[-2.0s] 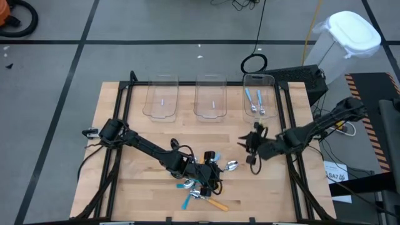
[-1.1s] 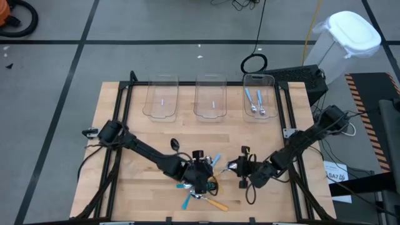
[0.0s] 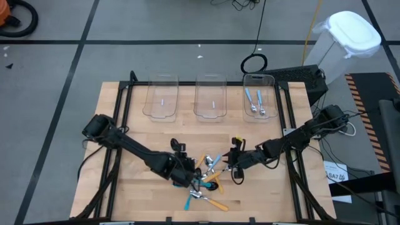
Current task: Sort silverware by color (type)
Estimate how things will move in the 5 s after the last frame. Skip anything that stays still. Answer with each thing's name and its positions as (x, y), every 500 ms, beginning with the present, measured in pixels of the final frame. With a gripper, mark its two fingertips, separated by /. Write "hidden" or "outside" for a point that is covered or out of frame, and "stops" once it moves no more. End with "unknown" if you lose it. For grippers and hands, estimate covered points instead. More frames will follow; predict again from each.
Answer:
robot's left gripper: (188, 159)/(188, 166) (177, 154)/(178, 161) (171, 159)/(172, 166) (169, 160)/(171, 167) (171, 159)/(173, 165) (174, 163)/(176, 170) (175, 169)/(176, 177) (178, 169)/(180, 176) (179, 168)/(181, 175) (175, 166)/(177, 172) (169, 168)/(171, 175)

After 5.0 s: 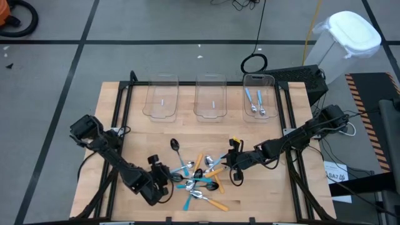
small spoon with light blue handle: (180, 169) (180, 169) (179, 169) (179, 169) (179, 169) (179, 169) (183, 165) (187, 161) (196, 157) (204, 150) (209, 144)
robot's left gripper: (169, 168)/(171, 175) (173, 174)/(174, 182) (166, 172)/(168, 179) (164, 169)/(166, 176) (168, 167)/(170, 174) (168, 168)/(169, 171) (170, 166)/(170, 168) (172, 160)/(173, 162) (185, 158)/(185, 161) (195, 148)/(195, 150) (198, 140)/(197, 142)
robot's right gripper: (221, 163)/(221, 158) (221, 163)/(221, 158) (221, 163)/(221, 158) (221, 163)/(221, 158) (221, 163)/(221, 158) (221, 163)/(221, 158) (221, 163)/(221, 158) (221, 163)/(221, 158) (226, 164)/(226, 160) (233, 163)/(233, 158) (232, 160)/(233, 156)

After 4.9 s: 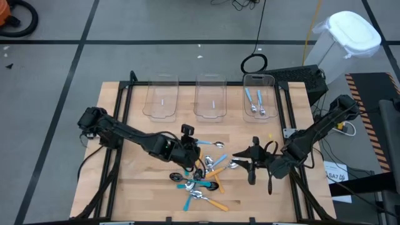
small spoon with light blue handle: (209, 143) (208, 146) (209, 147) (209, 154) (209, 156) (209, 156) (209, 156) (210, 155) (213, 154) (218, 150) (232, 138)
robot's left gripper: (198, 140)/(197, 142) (198, 142)/(197, 143) (199, 141)/(198, 143) (201, 147)/(200, 148) (203, 148)/(202, 150) (203, 149)/(202, 150) (203, 149)/(202, 150) (206, 147)/(204, 150) (211, 147)/(209, 150) (210, 139)/(209, 148) (209, 146)/(212, 158)
robot's right gripper: (232, 160)/(233, 156) (230, 153)/(231, 148) (224, 143)/(226, 139) (214, 148)/(215, 144) (207, 152)/(208, 145) (201, 155)/(202, 148) (202, 153)/(202, 150) (203, 152)/(204, 151) (209, 150)/(210, 148) (212, 149)/(213, 148) (225, 132)/(225, 131)

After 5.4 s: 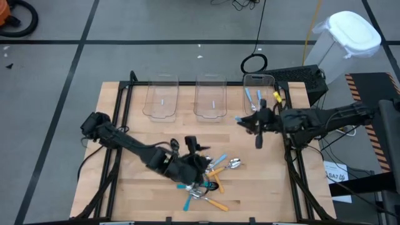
small spoon with light blue handle: (247, 124) (251, 106) (253, 97) (255, 93) (256, 94) (254, 95) stops
robot's left gripper: (211, 147)/(213, 158) (219, 138)/(220, 145) (215, 134)/(215, 140) (212, 145)/(212, 151) (214, 151)/(214, 157) stops
robot's right gripper: (238, 122)/(238, 120) (243, 102)/(243, 100) (246, 93)/(247, 92) (253, 88)/(254, 87) (254, 88)/(255, 88) (249, 89)/(250, 89) (250, 89)/(251, 89) (251, 90)/(252, 89) (251, 91)/(253, 90) (251, 90)/(254, 89) (248, 91)/(253, 89)

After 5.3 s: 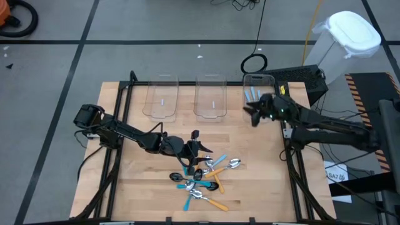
robot's left gripper: (213, 153)/(212, 159) (211, 153)/(211, 159) (206, 153)/(205, 159) (205, 153)/(204, 159) (206, 153)/(205, 159) (206, 153)/(205, 159) (207, 153)/(206, 159) (207, 153)/(207, 159) (208, 153)/(207, 159) (208, 153)/(207, 159) (207, 146)/(208, 152)
robot's right gripper: (243, 108)/(246, 104) (238, 137)/(240, 131) (234, 162)/(234, 155) (230, 165)/(230, 158) (221, 165)/(222, 158) (220, 162)/(220, 155) (220, 160)/(220, 154) (222, 161)/(222, 156) (223, 159)/(223, 157) stops

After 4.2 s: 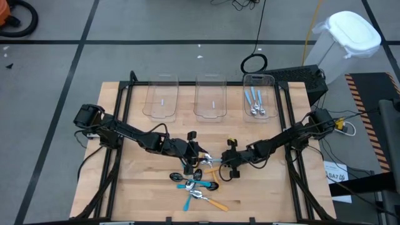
robot's left gripper: (208, 153)/(207, 159) (208, 151)/(207, 157) (207, 145)/(208, 152) (208, 146)/(210, 158) (208, 152)/(210, 164) (204, 158)/(206, 168) (207, 158)/(208, 165) (207, 161)/(209, 166) (207, 163)/(208, 167) (208, 163)/(208, 164) (209, 160)/(209, 161)

